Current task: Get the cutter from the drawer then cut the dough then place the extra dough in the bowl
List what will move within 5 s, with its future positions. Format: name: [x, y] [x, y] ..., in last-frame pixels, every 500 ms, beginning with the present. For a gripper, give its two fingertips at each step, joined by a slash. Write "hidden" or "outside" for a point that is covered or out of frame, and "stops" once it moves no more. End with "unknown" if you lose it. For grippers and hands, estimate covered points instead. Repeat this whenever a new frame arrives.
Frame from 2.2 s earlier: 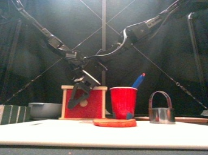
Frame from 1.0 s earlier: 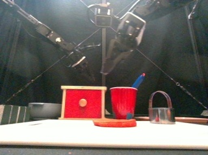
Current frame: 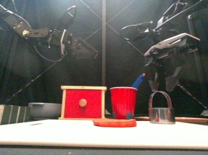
round metal cutter with handle: [162, 111] [161, 111] [147, 104] [130, 94] [114, 97] [114, 104] [114, 104] stops
robot's left gripper: [91, 54]/[93, 50] [92, 58]/[93, 55] [91, 62]/[92, 59] [91, 62]/[92, 57] [88, 65]/[89, 61] [86, 67]/[87, 63] [86, 67]/[87, 64] [86, 69]/[87, 66] [86, 69]/[87, 66] [86, 69]/[87, 66] [86, 59]/[86, 53]
robot's right gripper: [166, 83]/[151, 85] [162, 92]/[152, 92] [153, 83]/[148, 84] [133, 72]/[129, 75] [118, 75]/[115, 78] [119, 82]/[115, 83] [120, 79]/[116, 81] [117, 79]/[113, 80] [116, 81]/[110, 83] [115, 75]/[105, 79] [125, 51]/[114, 59]

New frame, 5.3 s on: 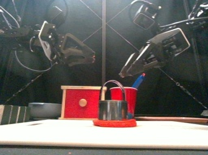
round metal cutter with handle: [113, 105] [113, 105] [113, 105] [113, 105] [113, 105] [113, 105] [112, 105] [112, 107] [113, 109] stops
robot's left gripper: [88, 57]/[87, 49] [92, 66]/[95, 60] [93, 81]/[97, 75] [97, 84]/[103, 79] [97, 91]/[102, 88] [97, 90]/[102, 87] [97, 90]/[101, 87] [95, 95]/[97, 93] [92, 109]/[94, 108] [88, 117]/[90, 116] [90, 109]/[92, 107]
robot's right gripper: [132, 66]/[122, 71] [137, 68]/[124, 73] [129, 78]/[117, 82] [132, 87]/[119, 89] [128, 84]/[117, 87] [128, 81]/[117, 84] [128, 88]/[120, 89] [129, 93]/[122, 94] [129, 105]/[123, 106] [128, 108]/[123, 109] [126, 104]/[120, 105]

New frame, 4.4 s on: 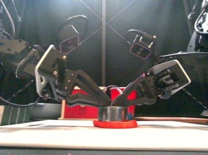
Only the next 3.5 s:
round metal cutter with handle: [113, 110] [113, 110] [114, 109] [115, 109] [117, 109] [118, 109] [118, 109] [120, 109]
flat red dough: [115, 124] [115, 124] [115, 123] [115, 123] [117, 123] [118, 123] stops
robot's left gripper: [88, 117]/[90, 115] [89, 112]/[92, 111] [91, 99]/[93, 99] [97, 83]/[101, 79] [86, 86]/[86, 84] [91, 98]/[92, 98] [91, 108]/[92, 110] [91, 111]/[93, 113]
robot's right gripper: [129, 109]/[123, 110] [127, 105]/[121, 106] [127, 99]/[121, 102] [126, 94]/[117, 99] [124, 81]/[117, 89] [127, 70]/[120, 81] [125, 70]/[118, 81] [121, 75]/[116, 86]

